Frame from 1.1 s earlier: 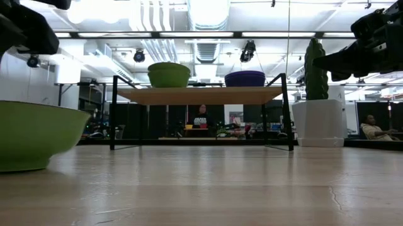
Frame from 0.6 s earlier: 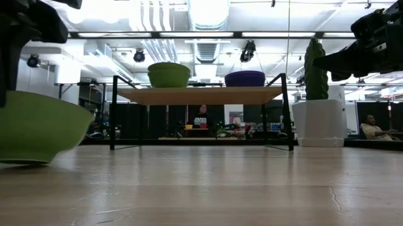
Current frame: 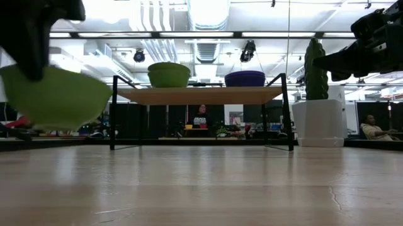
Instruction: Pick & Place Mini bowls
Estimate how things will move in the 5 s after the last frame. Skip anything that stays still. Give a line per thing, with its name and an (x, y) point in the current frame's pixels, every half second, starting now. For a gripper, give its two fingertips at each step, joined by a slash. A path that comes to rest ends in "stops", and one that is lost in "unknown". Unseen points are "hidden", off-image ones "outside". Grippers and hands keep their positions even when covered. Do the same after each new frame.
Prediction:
green mini bowl: (55, 97) (108, 56) (157, 29) (173, 31) (170, 49) (168, 65) (168, 70) stops
robot's left gripper: (38, 78)/(38, 78) (96, 41)/(96, 41) (152, 14)/(152, 14) (173, 18)/(173, 18) (173, 36)/(173, 36) (170, 56)/(170, 56) (170, 59)/(170, 59) (173, 58)/(173, 58) (174, 56)/(174, 57) (187, 31)/(187, 30) outside

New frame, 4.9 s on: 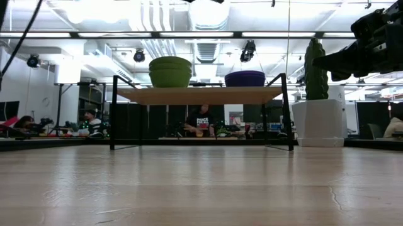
robot's left gripper: outside (176, 1)/(176, 1) (119, 16)/(119, 16) (94, 17)/(94, 17) (92, 31)/(92, 31) (97, 53)/(97, 53) stops

